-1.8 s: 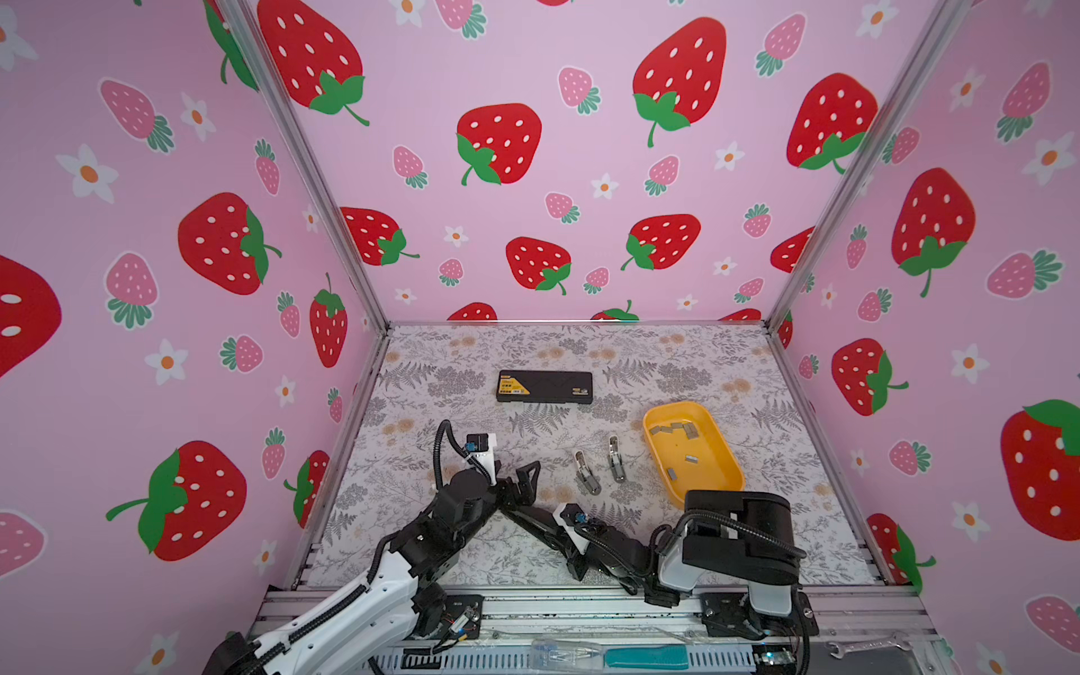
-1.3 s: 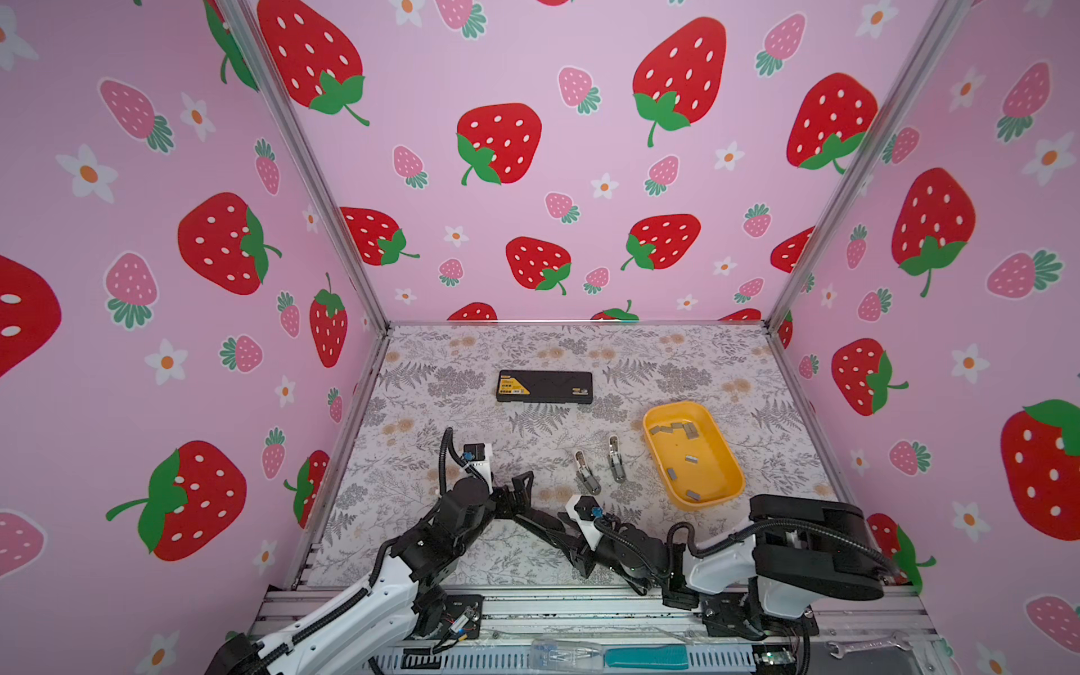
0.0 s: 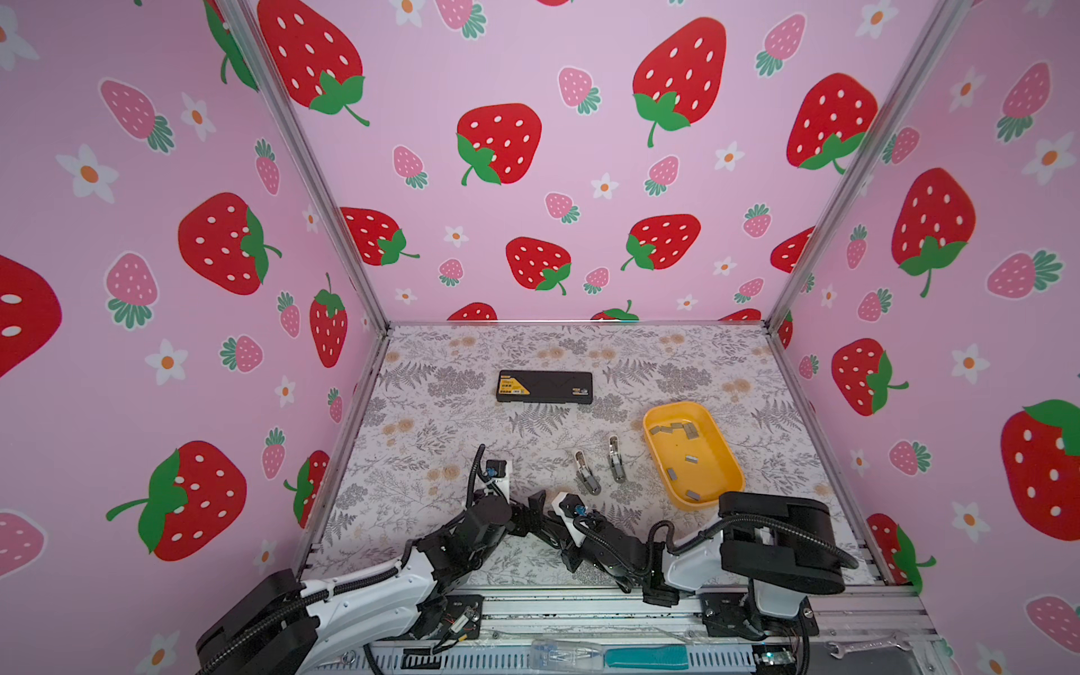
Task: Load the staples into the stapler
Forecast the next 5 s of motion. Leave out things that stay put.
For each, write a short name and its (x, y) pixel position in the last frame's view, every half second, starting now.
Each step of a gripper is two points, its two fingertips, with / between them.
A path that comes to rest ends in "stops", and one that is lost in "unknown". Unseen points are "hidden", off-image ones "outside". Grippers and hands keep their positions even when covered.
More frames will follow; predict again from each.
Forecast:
black stapler: (543, 526) (543, 528) (543, 530) (542, 532) (542, 533) (541, 534) (537, 529) (523, 493) (515, 469) stops
robot's left gripper: (507, 487)/(544, 494) (507, 486)/(545, 492) (506, 485)/(544, 491) (495, 488)/(534, 494) (495, 493)/(534, 499) (496, 488)/(535, 493) (475, 473)/(516, 471) (453, 468)/(494, 457) (451, 463)/(492, 451) (479, 450)/(519, 446) (542, 441)/(579, 447)
robot's right gripper: (543, 523)/(548, 517) (544, 523)/(549, 517) (541, 523)/(546, 518) (542, 524)/(548, 517) (538, 527)/(543, 522) (540, 536)/(552, 523) (532, 541)/(548, 524) (526, 509)/(536, 503) (518, 480)/(535, 473) (544, 486)/(567, 473) (598, 506)/(620, 492)

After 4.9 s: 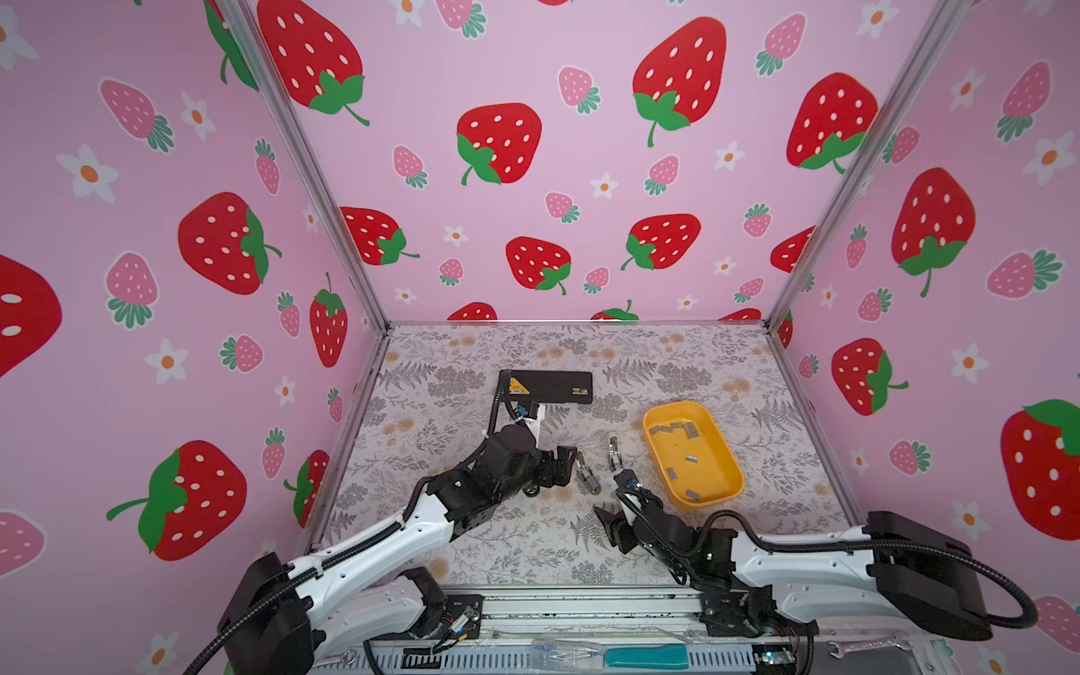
robot's left gripper: (538, 443)/(575, 451) (539, 430)/(574, 431) (535, 429)/(569, 428) (534, 435)/(566, 435) (538, 437)/(570, 441) (540, 440)/(571, 446) (556, 443)/(587, 455) (558, 454)/(587, 468) stops
robot's right gripper: (596, 507)/(619, 493) (597, 510)/(616, 497) (586, 496)/(604, 486) (587, 491)/(597, 485) (587, 491)/(596, 485) (585, 492)/(593, 487) (583, 492)/(592, 487) (585, 496)/(598, 489) (595, 486)/(602, 482) (587, 482)/(592, 479) (586, 484)/(592, 480)

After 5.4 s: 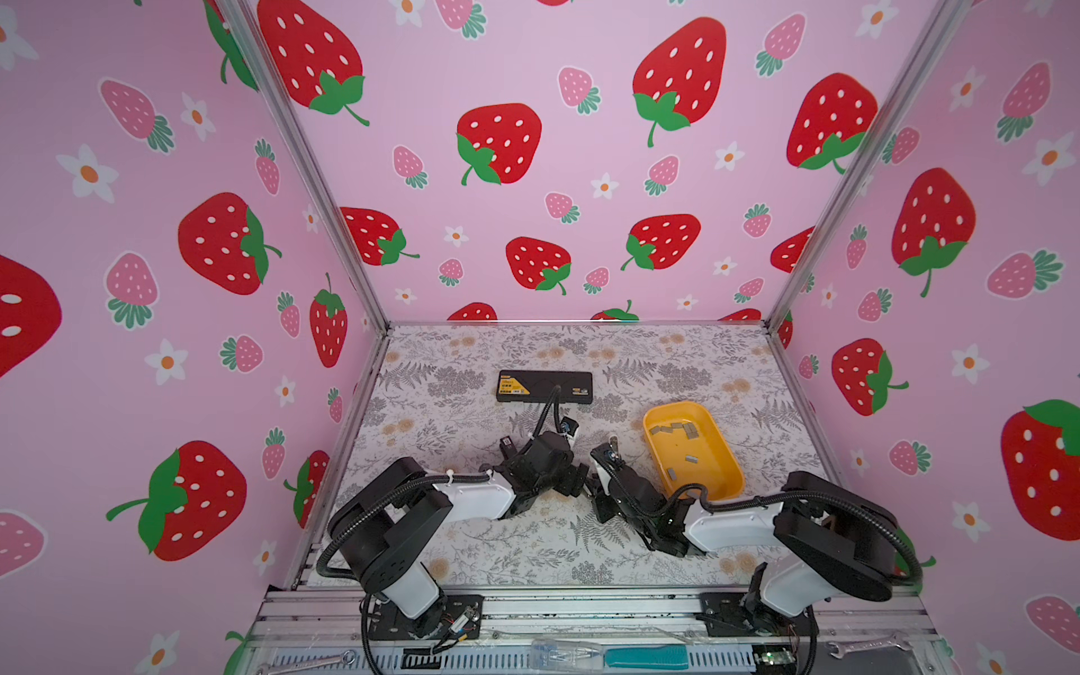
small cream stapler: (592, 483) (592, 483) (592, 483) (587, 484) (579, 481) (550, 467) stops
robot's left gripper: (560, 454)/(589, 470) (562, 453)/(591, 469) (562, 452)/(591, 467) (549, 440)/(580, 454) (519, 423)/(556, 430) (485, 432)/(523, 432) (478, 436)/(518, 435) (500, 438)/(537, 442) (519, 437)/(556, 445) stops
robot's right gripper: (585, 482)/(592, 479) (587, 485)/(593, 482) (587, 484)/(594, 481) (582, 493)/(602, 481) (574, 488)/(585, 482) (547, 469)/(557, 465) (546, 475)/(563, 468) (602, 483)/(623, 476) (613, 488)/(635, 482) (612, 480)/(629, 475) (613, 480)/(624, 477)

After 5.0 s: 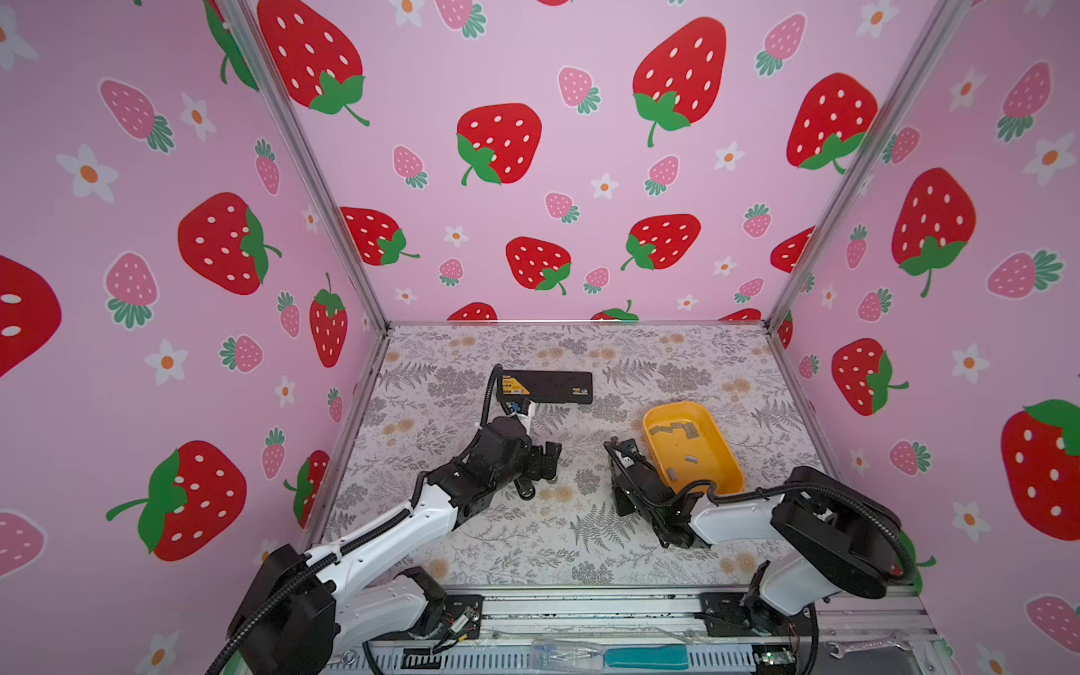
small cream stapler: (616, 461) (606, 469) (595, 476) stops
robot's left gripper: (524, 439)/(560, 447) (530, 429)/(566, 435) (536, 430)/(570, 439) (545, 432)/(578, 442) (561, 437)/(592, 452) (559, 448)/(589, 465) stops
robot's right gripper: (613, 480)/(624, 477) (605, 489)/(614, 485) (595, 496)/(604, 491) (594, 497)/(602, 492) (593, 497)/(602, 492) (589, 494)/(603, 486) (594, 483)/(602, 479) stops

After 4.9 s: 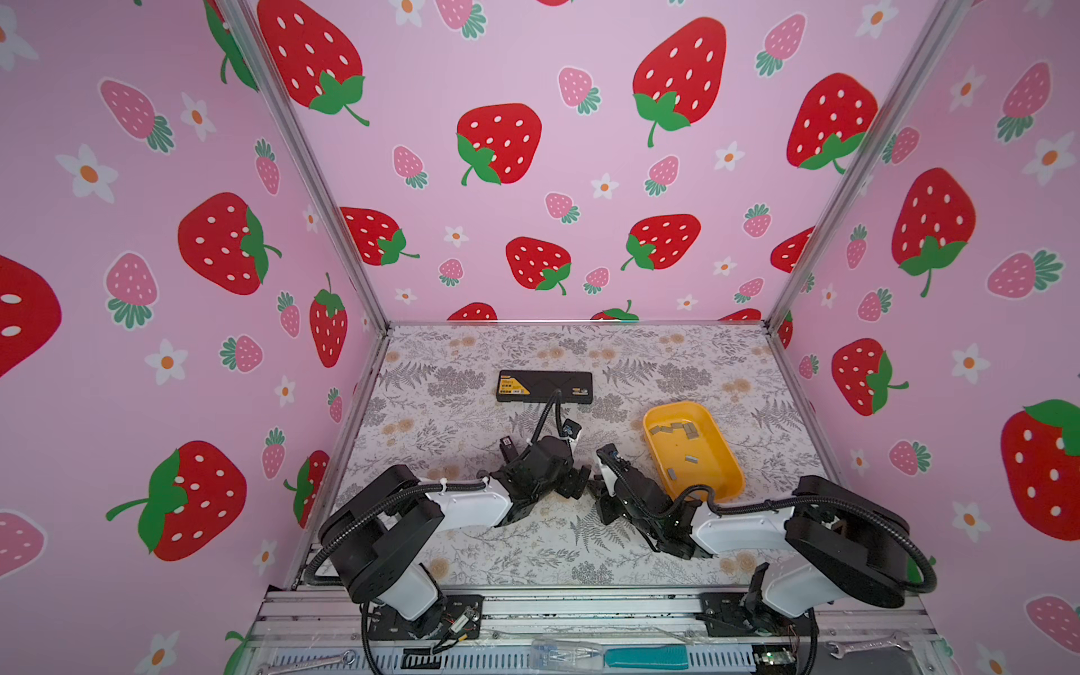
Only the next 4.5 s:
robot's left gripper: (561, 450)/(590, 469) (563, 450)/(592, 469) (563, 449)/(592, 467) (559, 445)/(589, 464) (517, 393)/(559, 404) (425, 423)/(472, 420) (405, 442)/(447, 434) (420, 429)/(458, 423) (424, 412)/(463, 407) (425, 416)/(464, 411)
robot's right gripper: (588, 483)/(595, 480) (588, 484)/(595, 481) (588, 484)/(594, 481) (588, 485)/(603, 478) (595, 424)/(637, 420) (717, 398)/(764, 409) (715, 423)/(759, 431) (707, 417)/(752, 418) (707, 409)/(749, 410) (705, 410)/(747, 410)

